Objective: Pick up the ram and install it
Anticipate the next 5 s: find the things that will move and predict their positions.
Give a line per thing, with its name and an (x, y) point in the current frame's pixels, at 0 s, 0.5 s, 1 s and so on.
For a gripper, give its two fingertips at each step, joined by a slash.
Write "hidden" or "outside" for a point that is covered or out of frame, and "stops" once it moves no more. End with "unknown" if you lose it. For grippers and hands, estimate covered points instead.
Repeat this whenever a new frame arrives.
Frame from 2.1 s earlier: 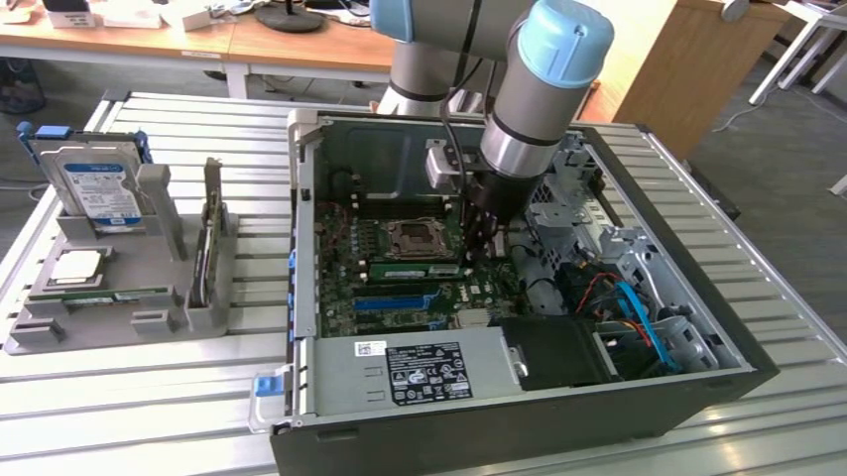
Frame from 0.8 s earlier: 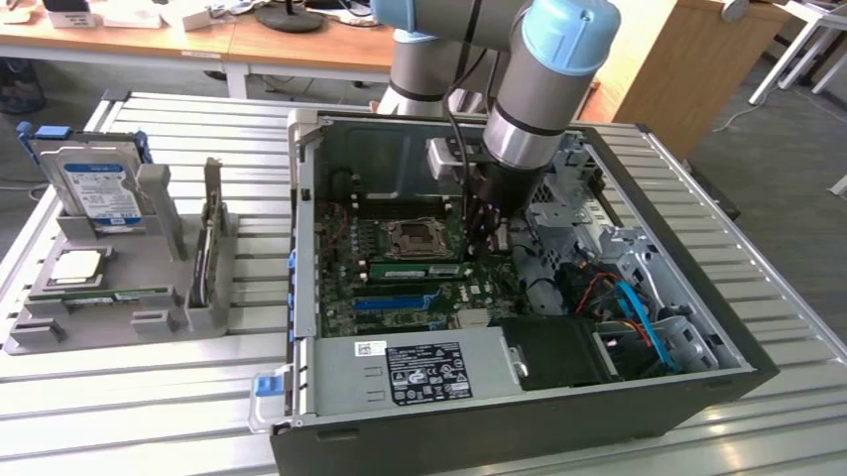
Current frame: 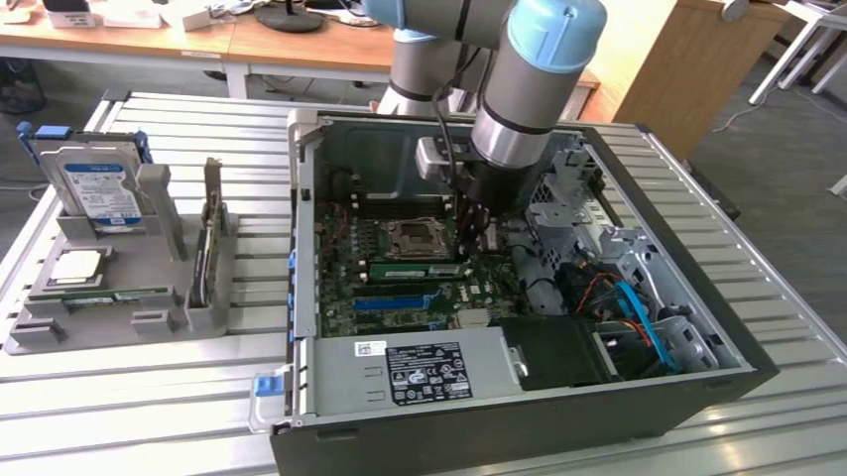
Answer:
black robot gripper: (459, 263)/(459, 258) (453, 262)/(453, 257) (445, 262)/(445, 256) (437, 261)/(437, 256) (428, 261)/(428, 256) (420, 260)/(420, 255) (413, 260)/(413, 255) (407, 260)/(407, 255) stops

